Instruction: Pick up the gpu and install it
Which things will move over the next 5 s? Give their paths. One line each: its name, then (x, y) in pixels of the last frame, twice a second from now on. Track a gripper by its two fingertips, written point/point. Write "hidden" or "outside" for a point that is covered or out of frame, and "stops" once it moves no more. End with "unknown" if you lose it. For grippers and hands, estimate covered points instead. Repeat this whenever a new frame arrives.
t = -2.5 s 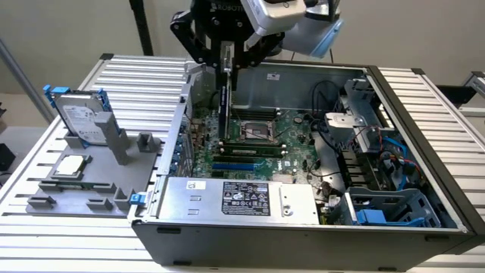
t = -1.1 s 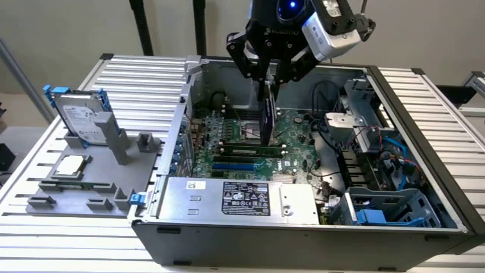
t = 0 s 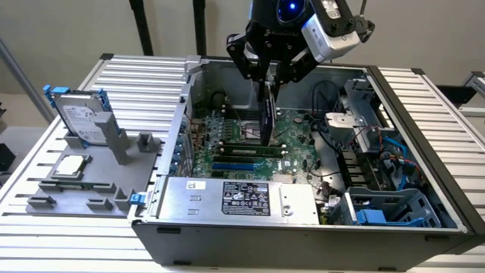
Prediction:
black graphics card: (267, 108) (267, 109) (268, 110) (267, 111) (267, 113) (266, 114) (265, 114) (265, 115) stops
gripper: (267, 98)/(267, 98) (267, 98)/(267, 98) (266, 99)/(266, 99) (266, 100)/(266, 100) (265, 102)/(265, 102) (265, 103)/(265, 103) (265, 105)/(265, 105) (265, 106)/(265, 106) (265, 108)/(265, 108) (265, 110)/(265, 110) (265, 113)/(265, 113)

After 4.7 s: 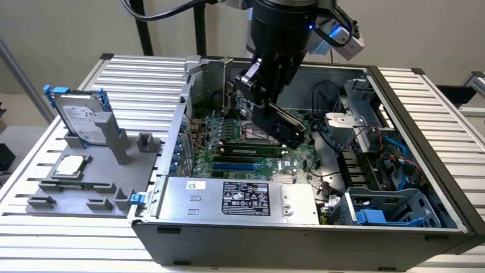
black graphics card: (263, 118) (262, 119) (261, 120) (261, 121) (260, 122) (259, 124) (257, 128) (254, 132) (248, 135) (242, 141) (239, 145)
gripper: (265, 112)/(265, 112) (264, 114)/(264, 114) (264, 117)/(264, 117) (264, 119)/(264, 119) (263, 121)/(263, 121) (262, 124)/(262, 124) (261, 129)/(261, 129) (257, 132)/(257, 132) (250, 134)/(250, 134) (245, 139)/(245, 139) (242, 143)/(242, 143)

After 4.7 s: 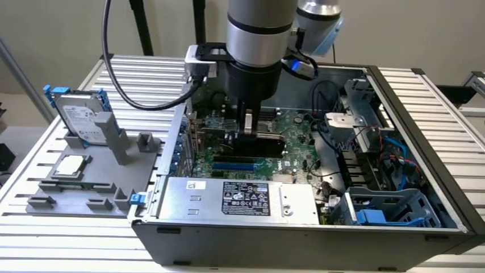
black graphics card: (240, 143) (238, 145) (236, 148) (234, 150) (232, 151) (231, 151) (230, 152) stops
gripper: (243, 141)/(243, 141) (242, 144)/(242, 144) (240, 147)/(240, 147) (238, 149)/(238, 149) (237, 150)/(237, 150) (236, 150)/(236, 150) (236, 151)/(236, 151) stops

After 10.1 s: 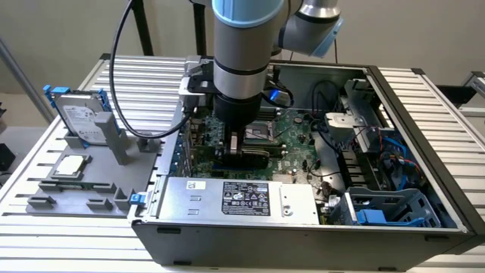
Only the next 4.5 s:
gripper: (232, 157)/(232, 157) (231, 156)/(231, 156) (231, 156)/(231, 156) (230, 156)/(230, 156) (230, 157)/(230, 157) (230, 157)/(230, 157) (231, 144)/(230, 164) (232, 130)/(230, 164) (232, 121)/(230, 156) (231, 136)/(231, 136)

